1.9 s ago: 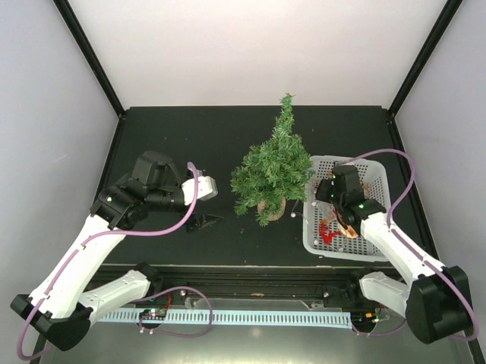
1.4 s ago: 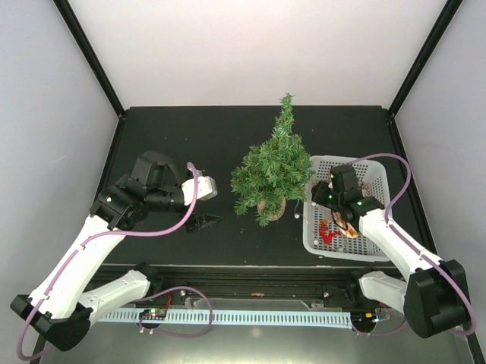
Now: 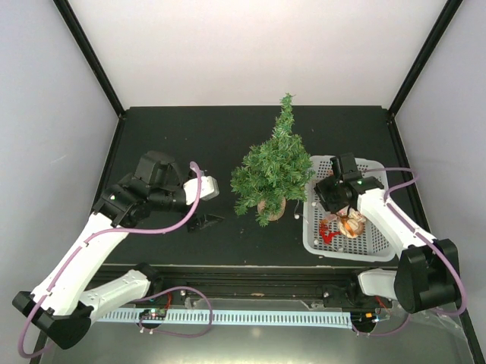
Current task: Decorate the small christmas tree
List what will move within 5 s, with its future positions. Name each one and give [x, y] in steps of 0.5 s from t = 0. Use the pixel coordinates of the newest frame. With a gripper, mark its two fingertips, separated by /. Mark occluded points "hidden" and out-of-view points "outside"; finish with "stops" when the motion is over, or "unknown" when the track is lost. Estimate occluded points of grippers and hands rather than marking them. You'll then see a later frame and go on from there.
white string lights: [317, 213] [317, 213] [317, 213] [317, 210] [323, 200] [328, 192] [338, 182] [353, 158] [370, 154] [374, 147] [376, 146]
robot's left gripper: [214, 187]/[222, 219] [215, 187]/[222, 219] [215, 187]/[222, 219] [215, 187]/[222, 219] [212, 185]/[220, 218] [202, 175]/[210, 212] [212, 172]/[217, 212] [245, 171]/[245, 211] [283, 166]/[286, 205] [317, 191]/[317, 226] [343, 195]/[341, 229]
robot's right gripper: [328, 188]/[333, 197] [328, 183]/[333, 191] [325, 185]/[329, 191] [325, 189]/[325, 189] [337, 173]/[337, 173] [355, 153]/[355, 153] [380, 133]/[380, 133] [410, 95]/[410, 95] [438, 52]/[438, 52] [452, 44]/[452, 44] [458, 43]/[458, 43]

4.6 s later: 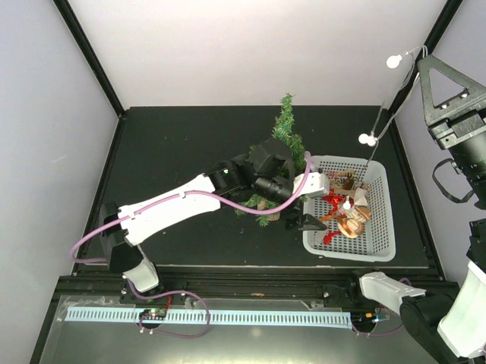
white string lights: [375, 146] [377, 146] [381, 151] [382, 148] [382, 146] [382, 149] [380, 151] [376, 152] [358, 157] [322, 147] [289, 129]
robot's left gripper: [328, 193]/[326, 227] [348, 197]/[346, 228] [357, 218]/[357, 222] [346, 222]/[345, 230] [350, 223]/[350, 229] [342, 216]/[340, 234] [349, 213]/[349, 229] [338, 224]/[338, 224] [299, 203]/[299, 203] [251, 171]/[251, 171] [212, 138]/[212, 138]
robot's right gripper: [453, 44]/[453, 44] [457, 44]/[457, 44] [461, 48]/[461, 48] [470, 47]/[470, 47] [478, 42]/[478, 42] [472, 43]/[472, 43] [471, 44]/[471, 44] [467, 45]/[467, 45] [449, 58]/[449, 58] [416, 55]/[416, 55] [376, 53]/[376, 53]

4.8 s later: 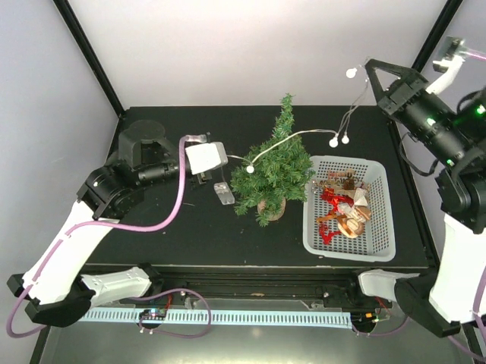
white string lights: [298, 140] [280, 116] [267, 97] [263, 82] [263, 70] [260, 83] [253, 95] [250, 115] [249, 124] [239, 136] [234, 135]
robot's left gripper: [230, 154]/[230, 154] [196, 120]/[196, 120] [170, 80]/[170, 80] [160, 56]/[160, 56] [159, 41]/[159, 41] [175, 69]/[175, 69] [180, 87]/[180, 87] [183, 107]/[183, 107] [181, 113]/[181, 113] [171, 113]/[171, 113] [165, 99]/[165, 99]
robot's right gripper: [391, 55]/[391, 55] [375, 53]/[375, 53] [383, 46]/[383, 46] [380, 49]/[380, 49] [376, 47]/[376, 47] [360, 64]/[360, 64] [351, 60]/[351, 60] [333, 80]/[333, 80] [337, 86]/[337, 86] [319, 108]/[319, 108] [313, 107]/[313, 107]

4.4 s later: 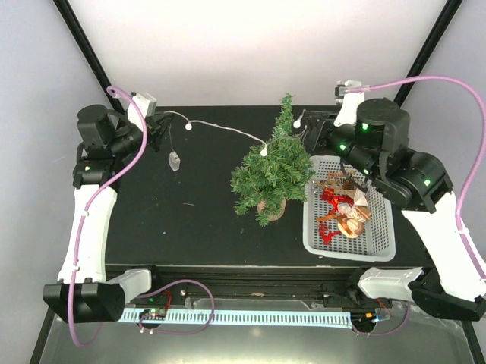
white string lights: [239, 136] [234, 135] [230, 135] [223, 137] [216, 137] [227, 126] [242, 122] [256, 120] [269, 121] [275, 122] [274, 120]
robot's left gripper: [171, 114]/[171, 114] [166, 101]/[166, 101] [159, 95]/[159, 95] [156, 93]/[156, 93] [152, 78]/[152, 78] [176, 34]/[176, 34] [220, 33]/[220, 33] [255, 39]/[255, 39] [284, 50]/[284, 50] [292, 54]/[292, 54] [293, 55]/[293, 55]
robot's right gripper: [323, 106]/[323, 106] [312, 107]/[312, 107] [307, 109]/[307, 109] [287, 124]/[287, 124] [290, 127]/[296, 127] [320, 118]/[330, 118] [359, 95]/[370, 99] [329, 71]/[336, 73] [299, 60]/[304, 60] [283, 70]/[287, 69] [282, 77]/[287, 75]

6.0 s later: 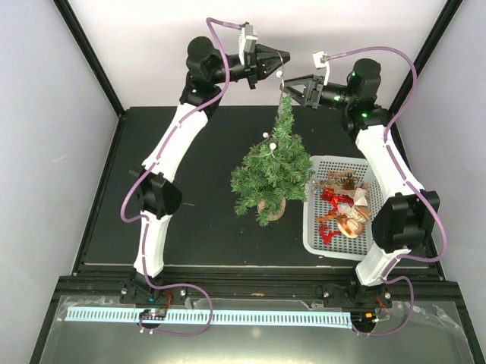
white string lights: [276, 122] [276, 122] [276, 124] [287, 112] [299, 112] [312, 120] [315, 143] [298, 163] [284, 174] [276, 171] [272, 170]
robot's left gripper: [290, 52]/[290, 52] [291, 54]/[291, 54] [290, 51]/[292, 59] [280, 51]/[285, 64] [261, 44]/[271, 69] [227, 57]/[243, 83] [210, 86]/[228, 115] [209, 98]/[226, 128] [208, 115]/[225, 145] [227, 160]/[229, 193] [241, 168]/[237, 198]
robot's right gripper: [287, 75]/[291, 74] [277, 77]/[280, 76] [281, 75]/[281, 75] [316, 37]/[316, 37] [350, 46]/[350, 46] [386, 76]/[386, 76] [383, 124]/[383, 124] [327, 153]/[327, 153] [288, 170]/[288, 170] [269, 166]/[269, 166] [260, 159]/[260, 159]

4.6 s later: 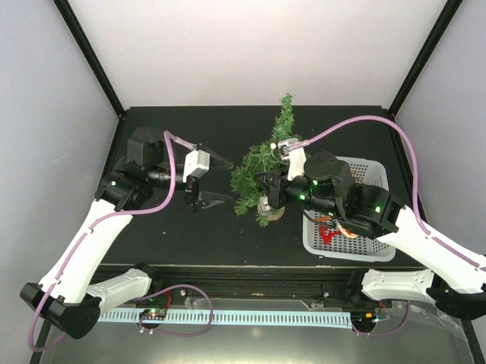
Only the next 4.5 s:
white string lights: [274, 171] [272, 169] [269, 168] [267, 168] [267, 168] [266, 169] [266, 170] [267, 176] [267, 181] [266, 180]
robot's left gripper: [232, 165]/[232, 198] [242, 169]/[238, 195] [247, 179]/[242, 200] [249, 176]/[243, 198] [249, 180]/[245, 194] [247, 189]/[247, 189] [247, 191]/[247, 191] [246, 203]/[246, 203] [244, 224]/[244, 224] [235, 212]/[235, 212]
robot's right gripper: [267, 164]/[267, 164] [258, 158]/[258, 158] [255, 157]/[255, 157] [250, 159]/[250, 159] [249, 158]/[249, 158] [247, 158]/[247, 158] [244, 163]/[254, 163] [273, 160]/[281, 159] [284, 179]/[291, 177] [297, 173]/[305, 172]

